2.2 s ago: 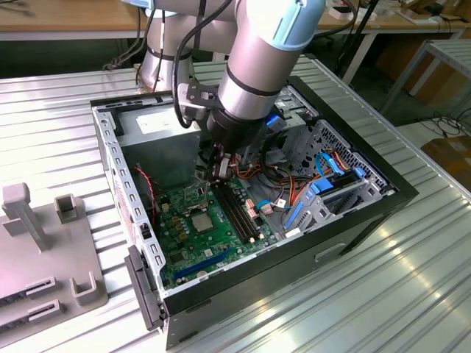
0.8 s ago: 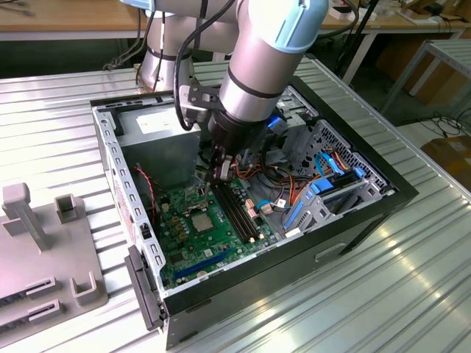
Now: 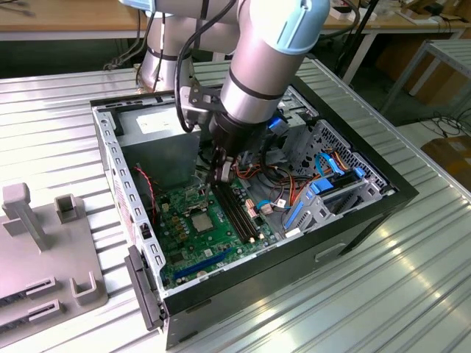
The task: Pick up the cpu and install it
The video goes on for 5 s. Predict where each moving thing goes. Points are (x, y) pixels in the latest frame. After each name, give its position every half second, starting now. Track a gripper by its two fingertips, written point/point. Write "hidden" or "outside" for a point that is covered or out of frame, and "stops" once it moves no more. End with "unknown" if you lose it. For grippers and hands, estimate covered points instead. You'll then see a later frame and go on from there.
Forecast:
metal CPU socket load plate: (195, 198) (195, 198) (195, 199) (195, 200) (195, 200) (199, 216) (201, 221) stops

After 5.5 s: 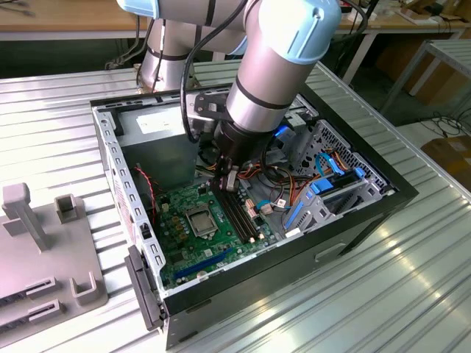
gripper: (216, 189)/(216, 189) (219, 188)/(219, 188) (222, 185)/(222, 186) (221, 182)/(221, 182) (219, 179)/(219, 179) (217, 176)/(217, 176) (215, 176)/(215, 176) (213, 177)/(213, 177) (211, 178)/(211, 178) stops

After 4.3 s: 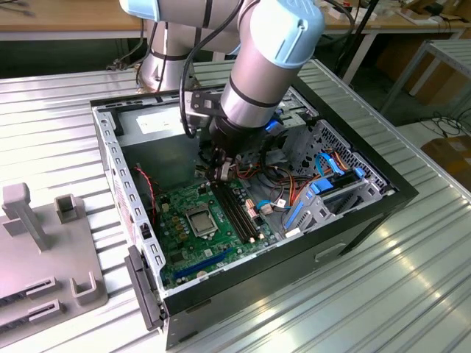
gripper: (211, 179)/(211, 179) (211, 180)/(211, 181) (212, 183)/(212, 184) stops

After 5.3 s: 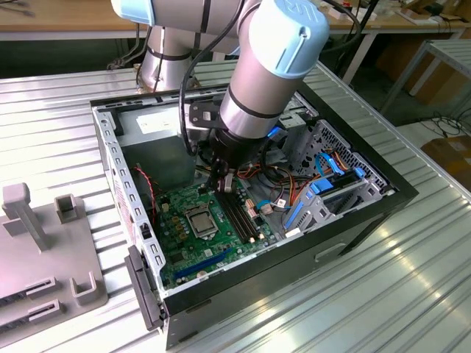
gripper: (212, 187)/(212, 187) (212, 187)/(212, 188) (213, 189)/(213, 189) (214, 192)/(214, 192) (215, 194)/(215, 195) stops

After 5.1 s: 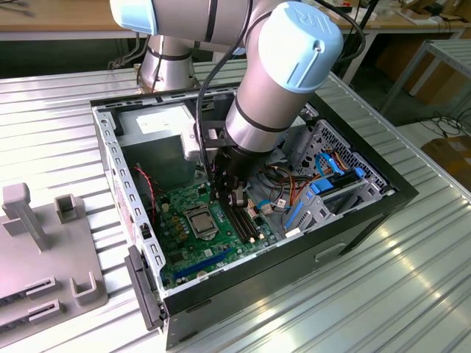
gripper: (216, 198)/(216, 198) (216, 198)/(216, 198) (216, 198)/(216, 198) (216, 198)/(216, 198) (215, 200)/(216, 200) (217, 205)/(218, 205) (219, 209)/(220, 210) stops

